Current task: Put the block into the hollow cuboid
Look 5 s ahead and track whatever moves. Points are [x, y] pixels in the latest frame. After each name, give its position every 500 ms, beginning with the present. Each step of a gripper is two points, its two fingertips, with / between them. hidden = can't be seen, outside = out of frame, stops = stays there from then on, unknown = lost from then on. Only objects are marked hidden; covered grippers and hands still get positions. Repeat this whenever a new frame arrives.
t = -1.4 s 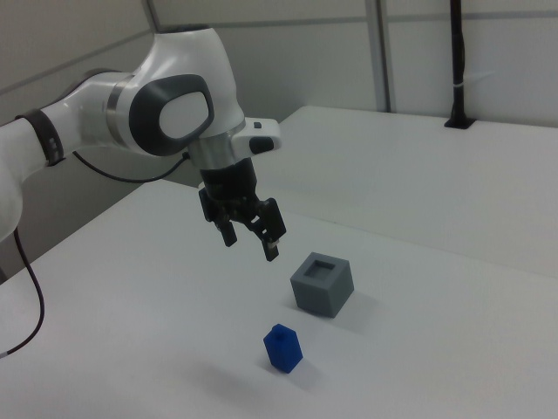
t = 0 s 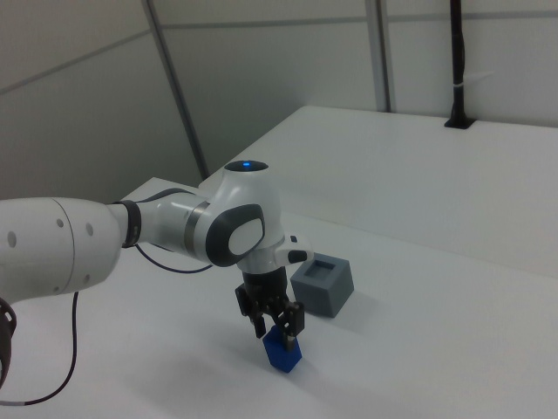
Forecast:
blue block: [283, 349] [283, 310] [302, 266] [312, 253] [314, 254] [313, 259] [312, 264] stops
gripper: [291, 347]/[263, 335] [290, 322]/[270, 315] [308, 262]/[287, 257] [326, 254]/[306, 250] [320, 258]/[300, 254] [322, 258]/[302, 254] [328, 254]/[295, 247] [328, 253]/[292, 246] [313, 278]/[286, 270] [309, 281]/[289, 275] [300, 270]/[280, 264]

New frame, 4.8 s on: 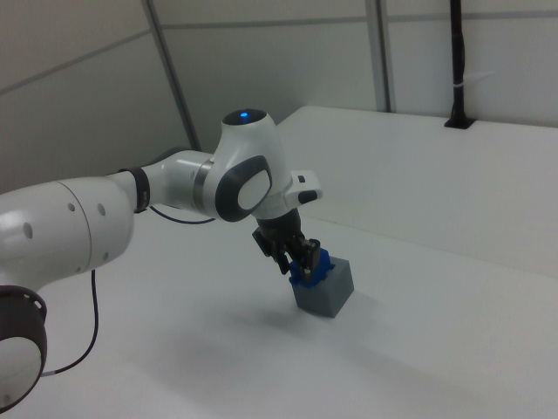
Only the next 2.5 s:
blue block: [311, 268] [310, 264] [308, 259] [290, 276] [273, 296] [264, 308]
gripper: [308, 278]/[288, 272] [298, 266]/[278, 260] [305, 269]/[286, 263] [289, 284]/[270, 278] [275, 303]/[255, 297] [260, 319]/[240, 316]

